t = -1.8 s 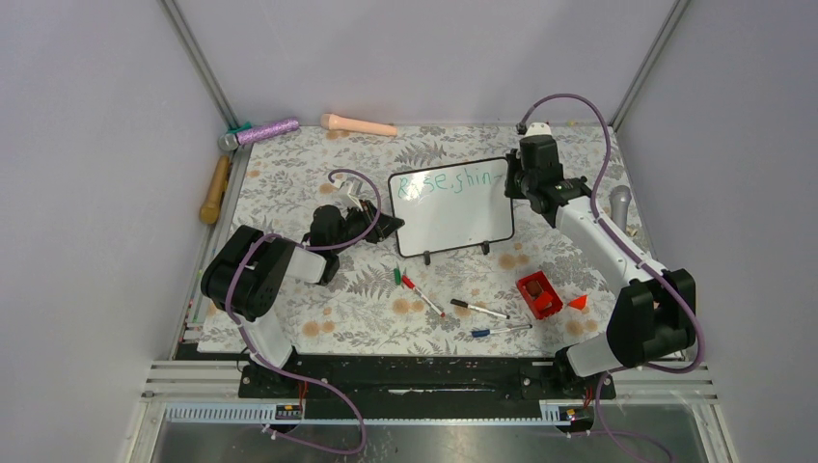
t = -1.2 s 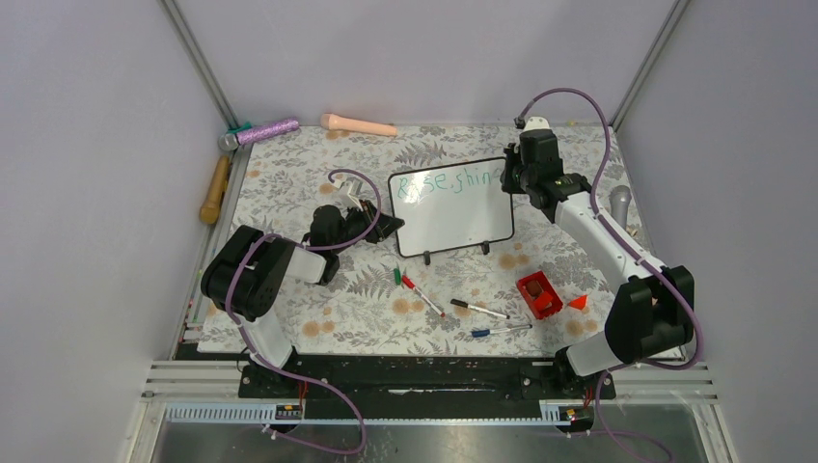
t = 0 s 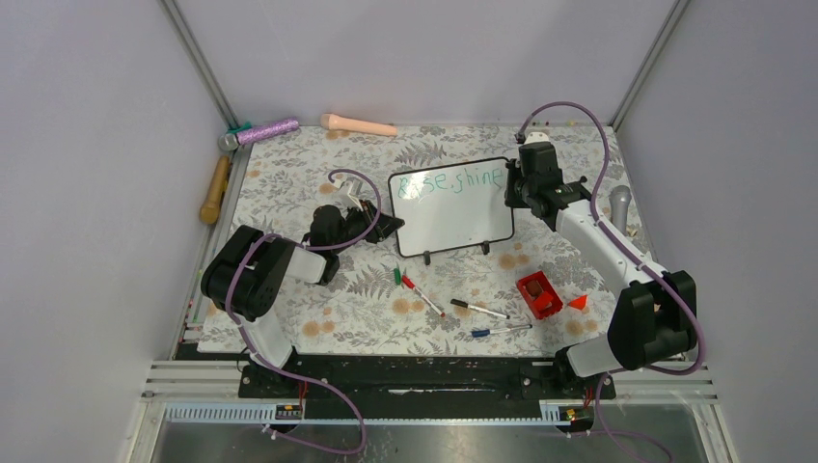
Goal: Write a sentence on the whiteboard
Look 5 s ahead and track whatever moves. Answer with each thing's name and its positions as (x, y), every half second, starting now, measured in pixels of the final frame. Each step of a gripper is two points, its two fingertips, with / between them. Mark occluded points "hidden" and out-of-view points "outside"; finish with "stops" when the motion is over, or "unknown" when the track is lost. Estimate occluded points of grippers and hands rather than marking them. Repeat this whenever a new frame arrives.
green marker: (507, 184) (502, 189) (495, 194) (478, 202) (452, 212) (435, 212) (430, 201) (427, 196) (425, 199) (432, 211) (430, 207)
robot's right gripper: (509, 194)/(511, 194) (509, 184)/(511, 184) (499, 196)/(501, 196) (482, 203)/(483, 203) (456, 212)/(458, 212) (437, 217)/(439, 216) (436, 217)/(437, 216) (433, 213)/(435, 212) (432, 216)/(434, 216) (440, 230)/(442, 230) (439, 227)/(441, 226)

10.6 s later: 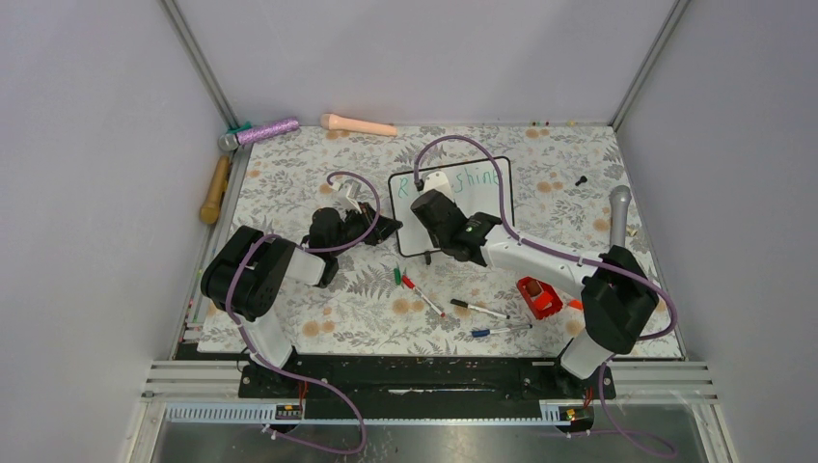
robot's right gripper: (442, 228)/(444, 227) (441, 224)/(443, 223) (440, 222)/(442, 221) (440, 222)/(442, 221) (445, 220)/(447, 219) (447, 214)/(449, 214) (450, 212)/(452, 211) stops

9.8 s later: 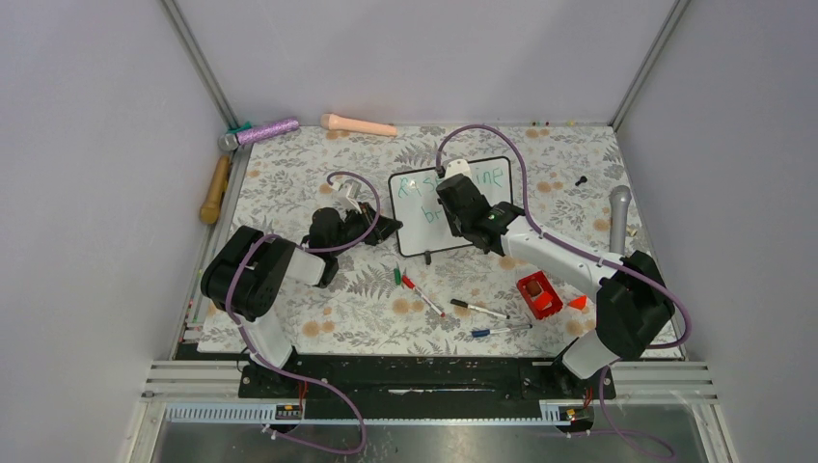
green marker: (441, 201) (443, 197) (444, 194) (446, 205) (447, 210) (446, 206) (454, 195) (457, 186) (457, 184) (458, 187) (460, 197)
robot's right gripper: (460, 218)/(462, 217) (464, 216)/(466, 215) (463, 211)/(465, 211) (466, 220)/(468, 219) (465, 230)/(467, 229) (461, 226)/(462, 225) (469, 212)/(471, 212) (472, 204)/(474, 204) (470, 200)/(472, 199) (471, 204)/(473, 204) (473, 217)/(475, 217)

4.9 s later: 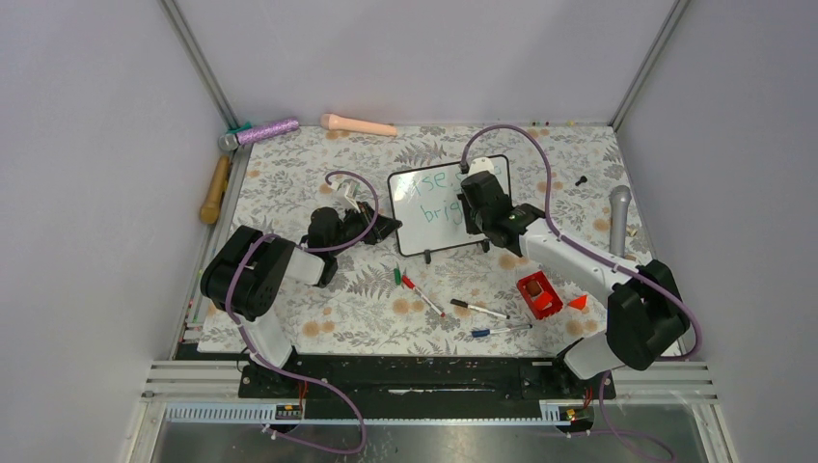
green marker: (460, 197) (460, 194) (461, 195) (463, 195) (464, 196) (466, 193) (468, 186) (467, 184) stops
robot's right gripper: (473, 217)/(475, 216) (473, 215)/(475, 214) (472, 210)/(475, 209) (476, 208)/(478, 207) (477, 217)/(479, 216) (480, 215)/(482, 215) (482, 204)/(484, 203) (482, 204)/(483, 204) (484, 204)/(486, 204) stops

